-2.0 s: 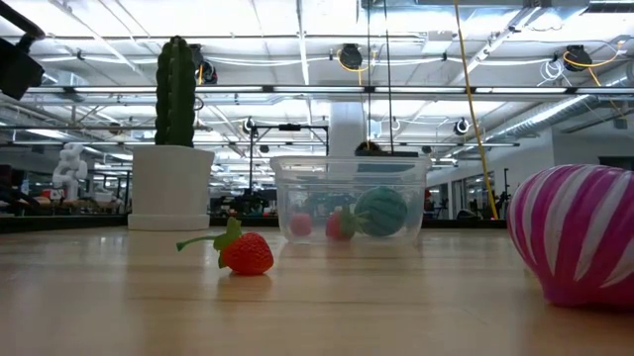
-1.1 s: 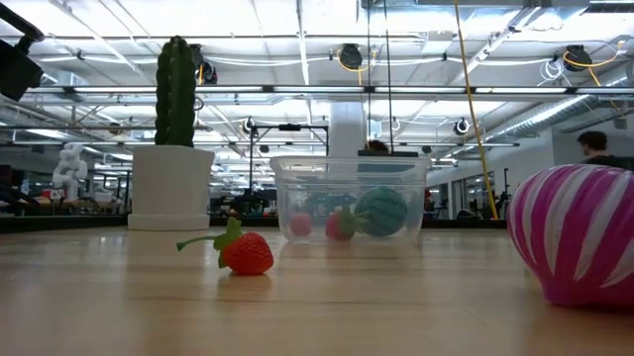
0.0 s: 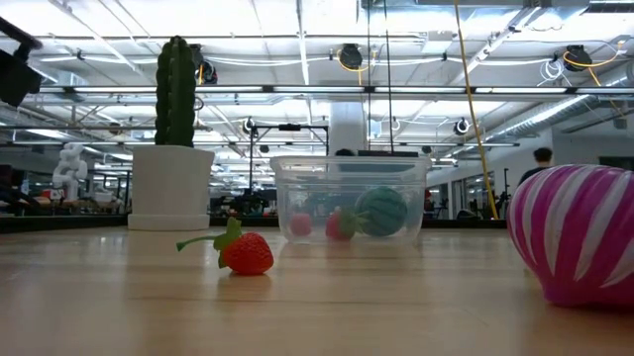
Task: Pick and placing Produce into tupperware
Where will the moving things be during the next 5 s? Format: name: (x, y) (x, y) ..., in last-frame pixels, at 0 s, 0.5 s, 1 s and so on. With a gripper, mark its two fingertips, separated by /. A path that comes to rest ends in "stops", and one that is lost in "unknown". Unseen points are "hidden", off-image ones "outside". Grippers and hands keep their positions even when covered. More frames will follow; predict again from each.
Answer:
toy strawberry with long stem: (240, 251) (240, 251) (240, 251) (240, 251) (240, 251) (240, 251) (240, 251) (240, 251) (230, 252) (197, 255) (160, 257)
pink toy dragon fruit: hidden hidden hidden hidden hidden hidden hidden (263, 74) (280, 150) (275, 228) (243, 229)
robot's left gripper: outside outside outside outside outside outside (58, 140)/(32, 116) (209, 94)/(218, 61) (283, 83)/(296, 54) (251, 54)/(265, 27) (225, 13)/outside

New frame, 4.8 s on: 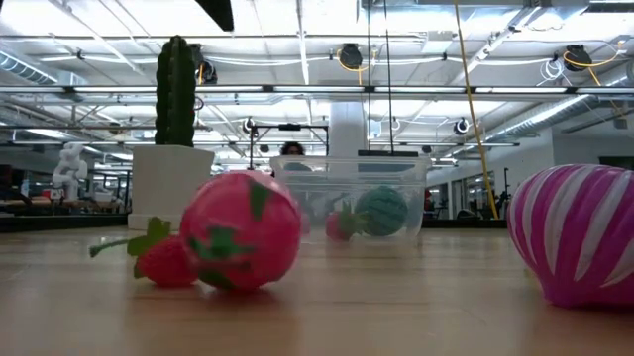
robot's left gripper: (230, 32)/outside outside outside outside (210, 70)/outside (253, 96)/(305, 8) (253, 78)/outside (214, 105)/outside (196, 146)/(241, 63) (199, 207)/(234, 148) (217, 273)/(255, 276)

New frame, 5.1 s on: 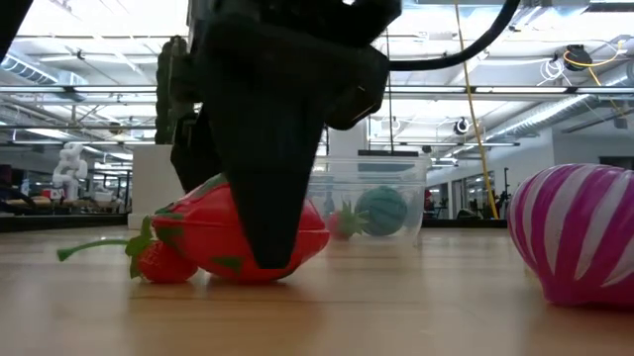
toy strawberry with long stem: (155, 257) (155, 257) (146, 256) (138, 256) (129, 255) (115, 253) (95, 252) stops
pink toy dragon fruit: (244, 226) (244, 226) (238, 226) (233, 225) (228, 224) (219, 202) (208, 167) (235, 86) (331, 83) (351, 117) (350, 140)
robot's left gripper: (231, 270)/(275, 275) (258, 269)/(308, 275) (252, 268)/(302, 277) (258, 269)/(282, 275) (243, 268)/(264, 276) (237, 255)/(253, 258) (229, 204)/(241, 200) (251, 123)/(269, 107) (342, 103)/(363, 86) (356, 134)/(378, 122) (364, 158)/(389, 147)

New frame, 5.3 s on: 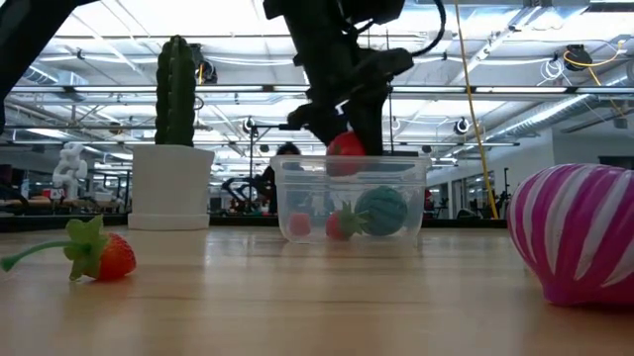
pink toy dragon fruit: (346, 155) (335, 208) (318, 216) stops
robot's left gripper: (358, 168)/(379, 162) (339, 188)/(364, 184) (342, 187)/(368, 182) (317, 73)/(339, 46) outside (83, 5)/outside outside outside outside outside outside

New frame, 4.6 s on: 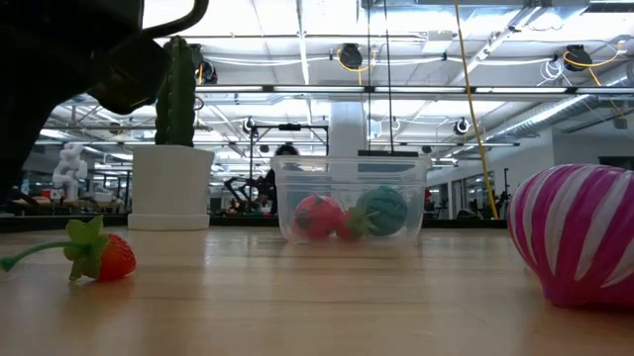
small pink toy fruit: hidden hidden hidden hidden hidden hidden hidden hidden hidden (84, 153) (252, 91)
robot's left gripper: outside outside outside outside outside outside outside outside outside (23, 156)/(43, 145) (297, 99)/(310, 86)

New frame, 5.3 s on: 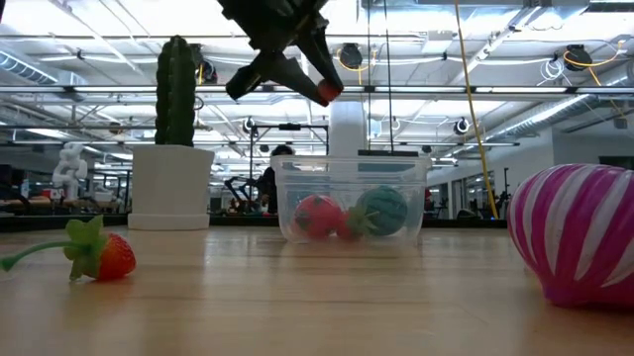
small pink toy fruit: (329, 90) (340, 132) (341, 143) (339, 147) (340, 130) (341, 109) (342, 87) (343, 116) (345, 146) (346, 169) (346, 169)
robot's left gripper: (335, 101)/(346, 91) (350, 151)/(363, 142) (336, 162)/(349, 154) (341, 163)/(354, 155) (343, 162)/(356, 153) (350, 109)/(361, 97) (344, 99)/(355, 89) (340, 161)/(353, 157) (343, 182)/(356, 178) stops

